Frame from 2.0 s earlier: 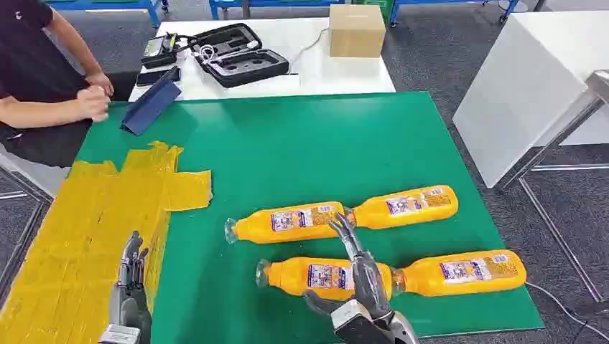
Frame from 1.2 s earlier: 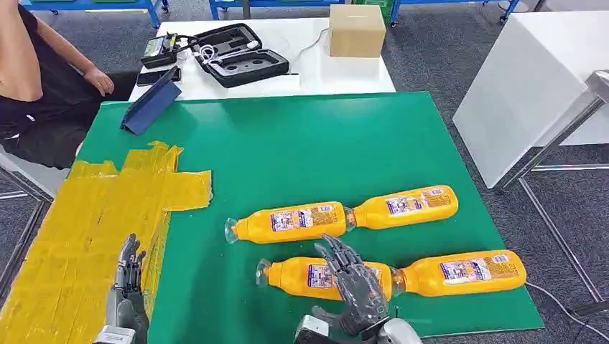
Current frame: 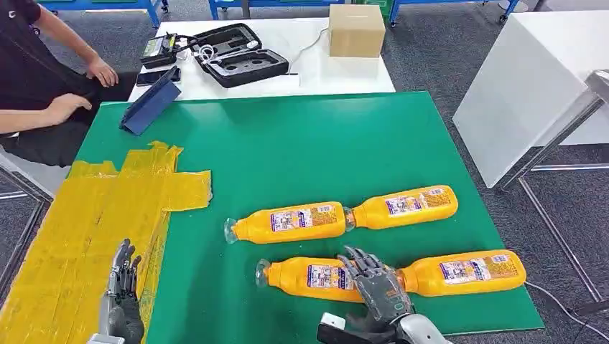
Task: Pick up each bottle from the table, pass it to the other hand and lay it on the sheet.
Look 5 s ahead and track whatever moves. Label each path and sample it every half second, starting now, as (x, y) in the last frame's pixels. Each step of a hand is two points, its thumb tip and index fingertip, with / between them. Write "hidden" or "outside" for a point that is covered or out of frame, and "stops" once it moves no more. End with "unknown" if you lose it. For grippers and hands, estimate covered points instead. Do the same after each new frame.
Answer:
orange detergent bottle: (327, 278) (328, 272) (332, 271) (297, 271) (231, 201) (179, 203) (119, 259) (101, 306) (95, 308) (103, 302) (116, 258)
left robot hand: (139, 258)/(128, 239) (143, 252)/(130, 234) (143, 251)/(130, 233) (87, 300)/(102, 240) (118, 290)/(125, 230) (183, 300)/(164, 226) (166, 307)/(133, 250) (154, 311)/(125, 242) (145, 312)/(116, 273) (156, 305)/(120, 266) (133, 277)/(109, 235)
right robot hand: (344, 315)/(339, 257) (354, 299)/(344, 252) (358, 299)/(348, 252) (332, 302)/(322, 250) (269, 243)/(272, 184) (231, 245)/(222, 187) (190, 290)/(171, 229) (177, 326)/(150, 266) (171, 328)/(146, 265) (177, 326)/(158, 260) (250, 245)/(256, 181)
human hand on the left: (84, 99)/(92, 106) (88, 131)/(86, 144) (90, 131)/(86, 144) (86, 133)/(82, 146) (87, 132)/(82, 145) (86, 133)/(80, 146) (83, 135)/(79, 147) stops
human hand on the right: (89, 76)/(106, 86) (109, 80)/(120, 96) (113, 77)/(123, 93) (111, 76)/(120, 92) stops

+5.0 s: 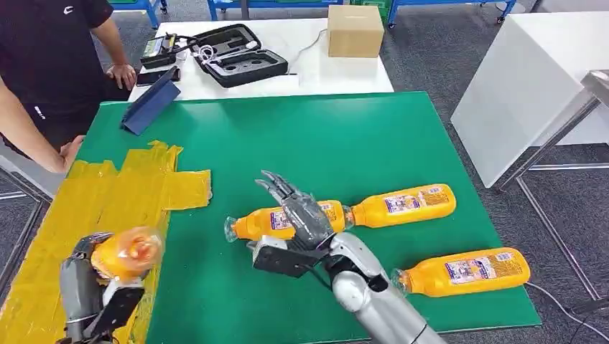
orange detergent bottle: (116, 258) (116, 253) (123, 247) (130, 245) (133, 253) (130, 256) (129, 257) (129, 257) (129, 257) (128, 256) (118, 253)
orange detergent bottle: (288, 222) (288, 222) (288, 222) (288, 222) (285, 220) (275, 223) (268, 223) (245, 209) (193, 185) (145, 229) (107, 283)
left robot hand: (133, 277)/(109, 235) (131, 271)/(120, 232) (133, 266)/(124, 217) (133, 266)/(134, 217) (126, 275)/(135, 222) (115, 268)/(134, 204) (113, 265)/(139, 197) (108, 277)/(122, 201) (118, 281)/(100, 218) (159, 280)/(105, 229) (147, 290)/(100, 220)
right robot hand: (250, 245)/(256, 181) (269, 219)/(269, 164) (271, 200)/(275, 165) (301, 219)/(293, 172) (314, 231)/(304, 185) (307, 235)/(300, 197) (301, 239)/(296, 202) (283, 231)/(281, 192) (250, 218)/(246, 168) (215, 256)/(202, 202) (186, 302)/(162, 245)
human hand on the left: (82, 137)/(78, 145) (84, 139)/(80, 146) (91, 140)/(87, 149) (92, 140)/(87, 148) (90, 137)/(86, 146) (86, 138)/(82, 148) (85, 140)/(80, 148) (84, 137)/(80, 146) (81, 140)/(80, 146) (75, 171)/(82, 170) (86, 230)/(72, 258)
human hand on the right: (109, 74)/(121, 88) (111, 78)/(124, 92) (126, 82)/(143, 82) (105, 74)/(113, 77) (87, 36)/(95, 34) outside outside outside outside outside (91, 80)/(107, 92)

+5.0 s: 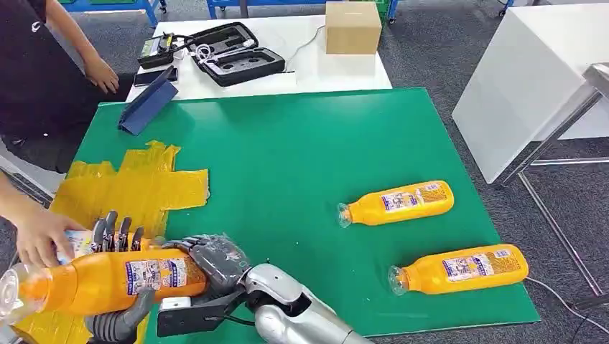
orange detergent bottle: (118, 253) (3, 163) (32, 80) (164, 74) (196, 75) (199, 77) (197, 76) stops
orange detergent bottle: (107, 283) (109, 284) (124, 273) (100, 285) (105, 278) (113, 275) (115, 281) (118, 282) (119, 272) (112, 213) (105, 155)
left robot hand: (147, 290)/(100, 220) (149, 289)/(99, 251) (164, 279)/(109, 244) (130, 294)/(119, 254) (126, 290)/(125, 246) (136, 295)/(130, 244) (132, 307)/(122, 249) (95, 301)/(96, 240) (64, 296)/(75, 233) (59, 292)/(73, 227) (54, 288)/(71, 221)
right robot hand: (186, 302)/(162, 245) (189, 302)/(169, 246) (218, 290)/(211, 223) (288, 267)/(282, 200) (351, 276)/(340, 211) (400, 284)/(386, 219) (425, 288)/(414, 221) (447, 303)/(437, 239) (466, 314)/(458, 253) (475, 304)/(471, 250) (483, 295)/(485, 247)
human hand on the left: (86, 230)/(72, 258) outside outside (188, 62)/(202, 75) (135, 81)/(142, 90) (96, 105)/(99, 111) (97, 137)/(96, 145) (94, 183)/(83, 196) (91, 213)/(76, 230) (88, 174)/(87, 195) (86, 135)/(99, 160)
human hand on the right: (91, 80)/(107, 92) (105, 86)/(120, 97) (112, 80)/(126, 90) (115, 81)/(128, 89) (123, 84)/(136, 91) (126, 86)/(139, 94) (123, 86)/(137, 93) (121, 83)/(135, 92) stops

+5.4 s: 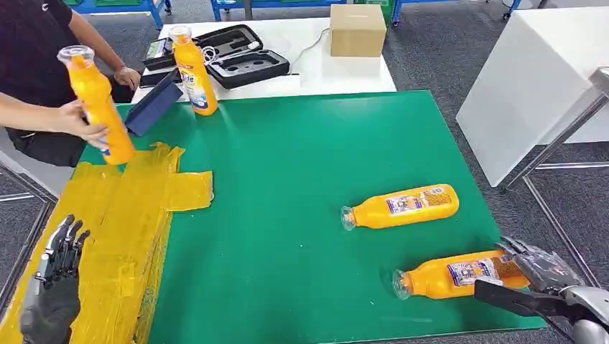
orange detergent bottle: (99, 108) (127, 101) (155, 93) (167, 89) (168, 87) stops
orange detergent bottle: (466, 275) (454, 269) (442, 264) (412, 249) (369, 227) (317, 211) (225, 217) (209, 225) (199, 232) (195, 236) (188, 238)
left robot hand: (50, 285)/(69, 216) (48, 281)/(73, 211) (46, 277)/(77, 207) (72, 276)/(91, 205) (117, 277)/(113, 203) (164, 277)/(137, 204) (224, 273)/(171, 211) (234, 264)/(186, 199) (241, 260)/(202, 197) (240, 263)/(211, 207) (232, 270)/(207, 209)
right robot hand: (490, 288)/(496, 244) (478, 284)/(482, 241) (466, 279)/(468, 239) (431, 270)/(435, 229) (379, 257)/(389, 213) (323, 248)/(336, 202) (247, 256)/(253, 204) (236, 268)/(241, 214) (228, 277)/(228, 218) (228, 280)/(219, 218) (230, 282)/(213, 218)
human hand on the left: (84, 105)/(108, 131) (104, 79)/(126, 101) (125, 53)/(143, 71) outside outside outside outside outside outside outside outside

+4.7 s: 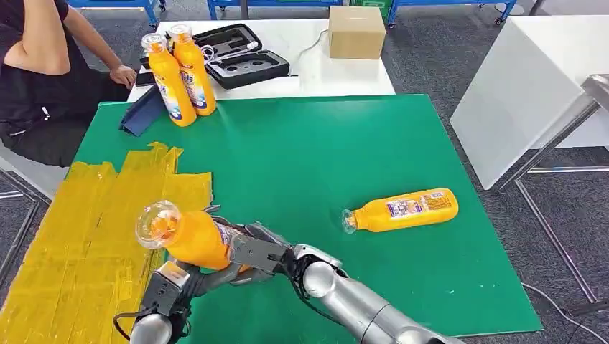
orange detergent bottle: (192, 238) (179, 239) (125, 252) (105, 256) (111, 254) (116, 252) (119, 249) (116, 234) (124, 172) (150, 100) (154, 96)
orange detergent bottle: (402, 211) (402, 211) (402, 211) (402, 211) (402, 210) (402, 210) (399, 208) (393, 207) (400, 215) (419, 224) (397, 211)
left robot hand: (238, 265)/(211, 208) (218, 271)/(195, 211) (135, 272)/(121, 224) (113, 275)/(104, 225) (116, 270)/(116, 218) (120, 265)/(128, 212) (121, 261)/(135, 206) (119, 260)/(134, 204) (116, 261)/(132, 202) (110, 262)/(128, 200) (110, 268)/(126, 202)
right robot hand: (228, 281)/(217, 219) (243, 272)/(226, 209) (335, 205)/(335, 148) (416, 201)/(412, 139) (420, 216)/(415, 158) (424, 230)/(417, 177) (420, 236)/(412, 186) (407, 226)/(398, 179) (421, 232)/(405, 186) (449, 244)/(431, 200) (424, 234)/(417, 192)
human hand on the left: outside outside outside (68, 7)/(83, 9) (76, 48)/(89, 51) (85, 88)/(95, 94) (98, 151)/(102, 164) (121, 213)/(111, 236) (135, 159)/(132, 179) (136, 89)/(153, 99) (121, 95)/(129, 104)

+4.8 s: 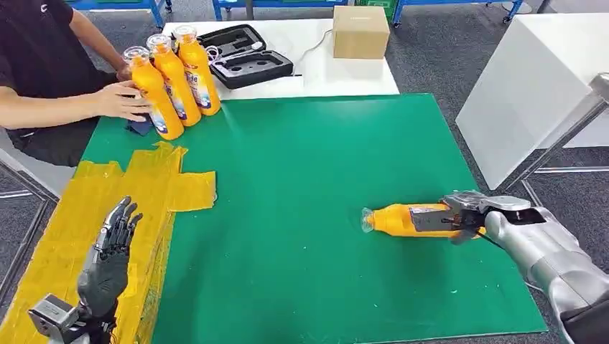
orange detergent bottle: (423, 220) (345, 193) (278, 200) (211, 207) (168, 215) (161, 226) (154, 238) (146, 265) (149, 271) (147, 271) (141, 275)
left robot hand: (107, 262)/(127, 198) (116, 278)/(124, 212) (148, 271)/(131, 209) (179, 263)/(138, 206) (197, 262)/(144, 204) (193, 270)/(147, 202) (190, 277)/(150, 200) (187, 290)/(174, 207) (194, 293)/(190, 220) (194, 293)/(176, 239) (190, 296)/(171, 240)
right robot hand: (451, 240)/(442, 199) (370, 221)/(367, 179) (304, 239)/(305, 189) (238, 257)/(242, 200) (197, 270)/(202, 209) (196, 276)/(196, 216) (194, 281)/(190, 222) (199, 291)/(189, 239) (205, 296)/(194, 241) stops
human hand on the left: (133, 83)/(146, 93) (95, 119)/(97, 124) outside outside outside outside outside outside outside outside outside

